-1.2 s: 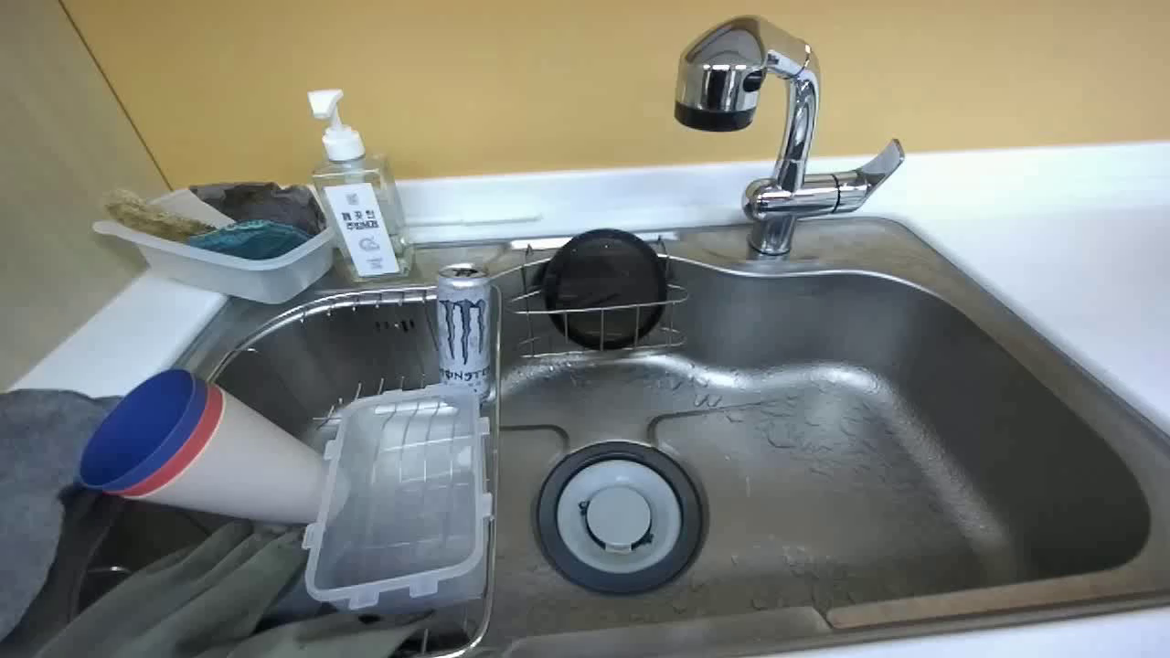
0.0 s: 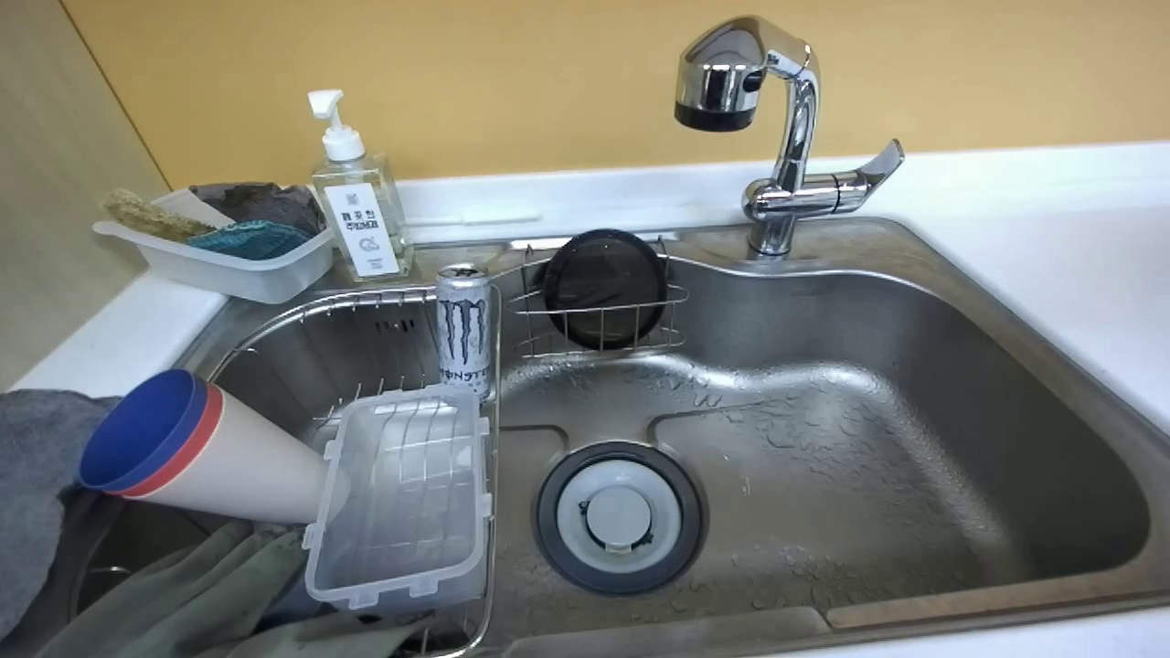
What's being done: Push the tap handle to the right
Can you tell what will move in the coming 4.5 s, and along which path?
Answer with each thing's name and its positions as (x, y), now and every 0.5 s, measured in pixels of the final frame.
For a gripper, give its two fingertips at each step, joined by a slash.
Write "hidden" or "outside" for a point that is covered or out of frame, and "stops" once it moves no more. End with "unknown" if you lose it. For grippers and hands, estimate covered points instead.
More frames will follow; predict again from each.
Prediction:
black robot gripper: outside outside (1128, 64)/(1168, 73) (1053, 88)/(1140, 95) (939, 122)/(1050, 128) (897, 139)/(997, 146) (894, 150)/(990, 155) (890, 159)/(982, 165) (894, 159)/(986, 167) (901, 161)/(993, 168)

